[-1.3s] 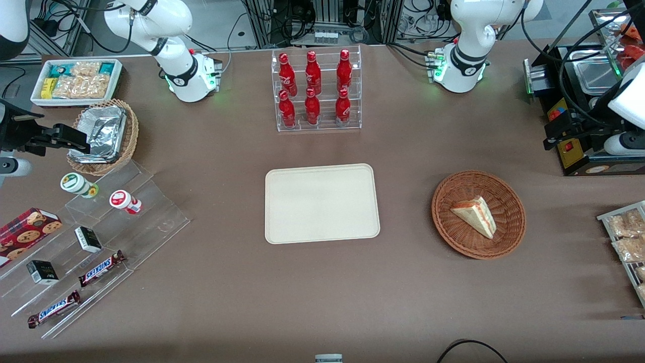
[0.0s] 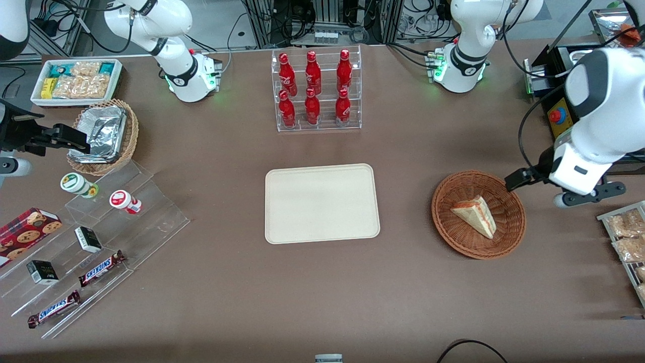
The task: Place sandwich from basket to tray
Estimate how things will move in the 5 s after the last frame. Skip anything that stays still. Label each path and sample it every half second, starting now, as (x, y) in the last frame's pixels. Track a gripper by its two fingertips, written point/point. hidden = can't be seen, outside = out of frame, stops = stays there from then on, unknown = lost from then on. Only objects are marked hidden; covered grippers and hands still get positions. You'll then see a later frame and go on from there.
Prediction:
triangular sandwich: (477, 216) (477, 216) (477, 216) (477, 216) (477, 216) (477, 217) (483, 218) (448, 210) (393, 209) (336, 208) (324, 204)
gripper: (509, 189)/(541, 181) (486, 205)/(509, 191) (477, 211)/(497, 195) (471, 214)/(491, 198) (468, 215)/(488, 199) (473, 214)/(481, 206) (481, 214)/(486, 209) (449, 200)/(454, 198) (372, 190)/(377, 189) (328, 190)/(333, 189) (320, 190)/(324, 190)

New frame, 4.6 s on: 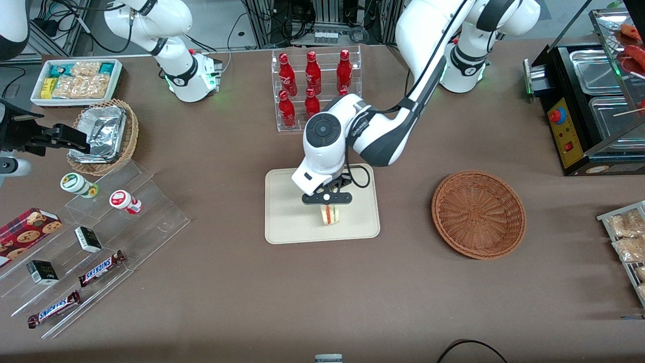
triangular sandwich: (330, 208) (324, 204) (320, 200) stops
gripper: (326, 190)/(331, 190) (319, 189)/(323, 190) (316, 185)/(320, 186) (307, 188)/(328, 189) (315, 199)/(347, 195) (385, 192)/(419, 182) (442, 180)/(478, 172) (497, 155)/(536, 150) (537, 153)/(578, 152) (568, 151)/(611, 151) (556, 161)/(600, 162)

